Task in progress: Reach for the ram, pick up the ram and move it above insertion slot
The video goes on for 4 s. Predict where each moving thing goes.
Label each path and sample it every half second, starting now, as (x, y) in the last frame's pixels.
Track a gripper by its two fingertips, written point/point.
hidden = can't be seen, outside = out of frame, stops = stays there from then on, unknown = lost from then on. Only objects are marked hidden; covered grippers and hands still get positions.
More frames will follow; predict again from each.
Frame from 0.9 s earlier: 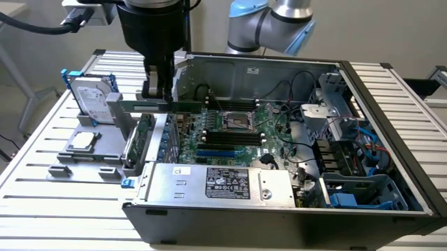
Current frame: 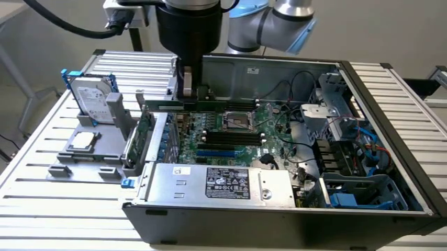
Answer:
green RAM stick: (184, 106) (199, 106) (213, 106) (226, 106) (229, 101) (231, 96) (230, 92) stops
gripper: (189, 104)/(189, 106) (202, 105)/(202, 106) (215, 105)/(215, 107) (228, 105)/(228, 106) (234, 100)/(235, 102) (234, 95)/(234, 97) (234, 92)/(234, 93) stops

